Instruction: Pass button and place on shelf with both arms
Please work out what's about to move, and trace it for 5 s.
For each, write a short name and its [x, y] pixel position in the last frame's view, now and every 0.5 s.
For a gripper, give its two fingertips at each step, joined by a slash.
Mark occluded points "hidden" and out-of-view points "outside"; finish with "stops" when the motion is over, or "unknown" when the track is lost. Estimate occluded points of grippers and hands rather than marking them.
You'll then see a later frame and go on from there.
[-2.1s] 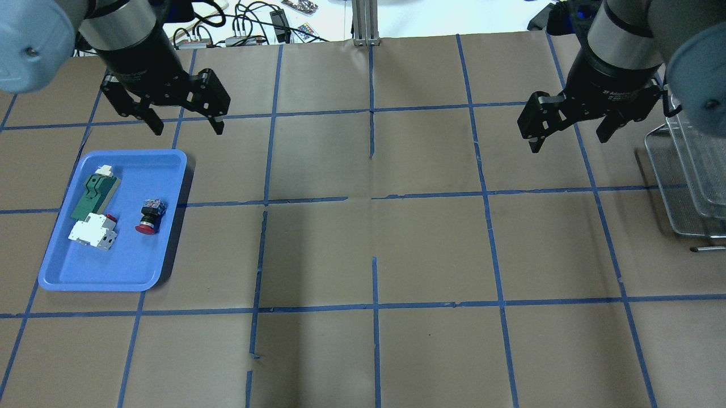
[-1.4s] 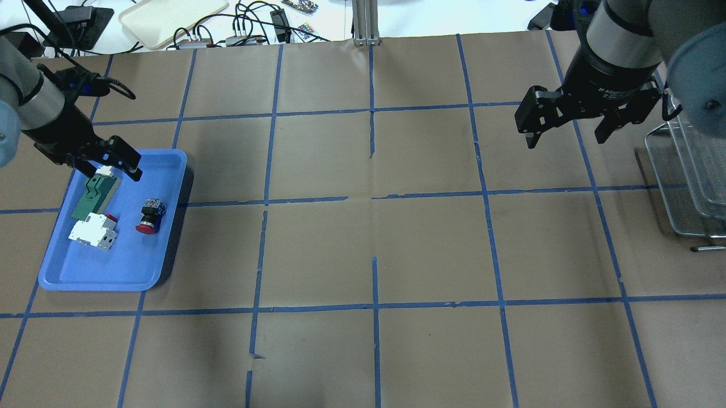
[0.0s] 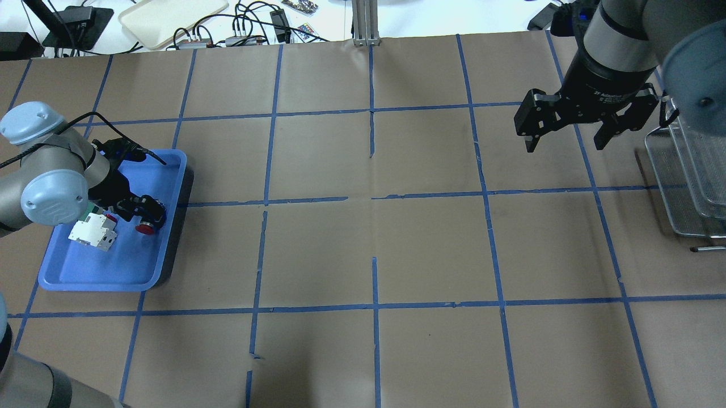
red-capped push button: [150, 216] [150, 216] [148, 193] [187, 156] [280, 105] [348, 87] [395, 84] [400, 81] stops
robot's left gripper: [129, 217]/[160, 223] [142, 224]/[154, 227] [133, 199]/[141, 206] [186, 153]/[189, 164] [274, 105]/[275, 119] [352, 95]/[354, 110] [385, 90]/[389, 107] [387, 86]/[391, 102] stops
robot's right gripper: [532, 147]/[595, 145] [535, 146]/[599, 144] [532, 136]/[595, 144] [487, 102]/[536, 136] [503, 62]/[532, 113] [502, 30]/[516, 88] [487, 32]/[497, 89] [456, 31]/[465, 87] [425, 37]/[433, 91] [406, 44]/[414, 97] [406, 47]/[414, 98]

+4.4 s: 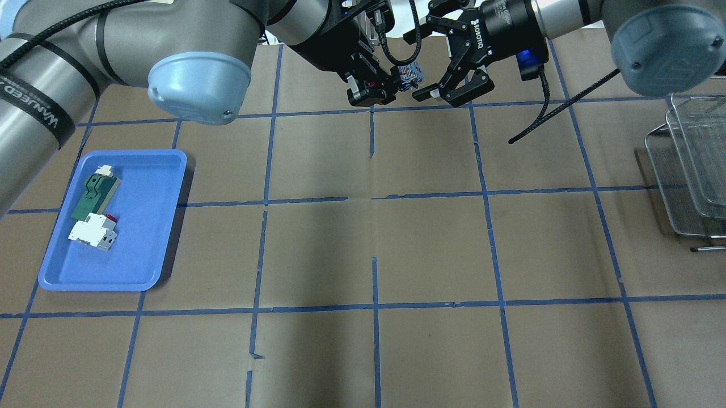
red-capped push button: [400, 78] [400, 77] [400, 77] [400, 76] [400, 75] [402, 73] [405, 72] [455, 75] [549, 108] [628, 113] hidden
robot's left gripper: [387, 84]/[391, 101] [387, 84]/[391, 100] [387, 83]/[391, 99] [387, 83]/[390, 99] [387, 83]/[390, 99] [384, 78]/[390, 104] [365, 61]/[378, 107] [281, 73]/[298, 114] [190, 105]/[217, 137] [125, 119]/[175, 133] [141, 131]/[199, 124]
robot's right gripper: [406, 44]/[414, 96] [406, 47]/[414, 99] [406, 47]/[412, 97] [402, 53]/[408, 95] [400, 66]/[402, 88] [401, 64]/[404, 87] [409, 61]/[411, 83] [456, 63]/[462, 86] [541, 99]/[561, 115] [681, 106]/[708, 114] outside

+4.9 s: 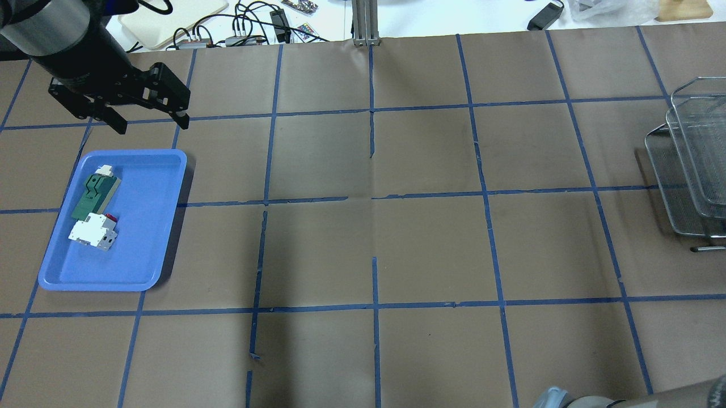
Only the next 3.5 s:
robot's left gripper: [128, 128]/[185, 125] [175, 133]/[233, 128] [186, 138]/[243, 134] stops
robot's right gripper: outside outside outside outside outside [721, 99]/outside [603, 123]/[667, 127] [518, 146]/[580, 145]

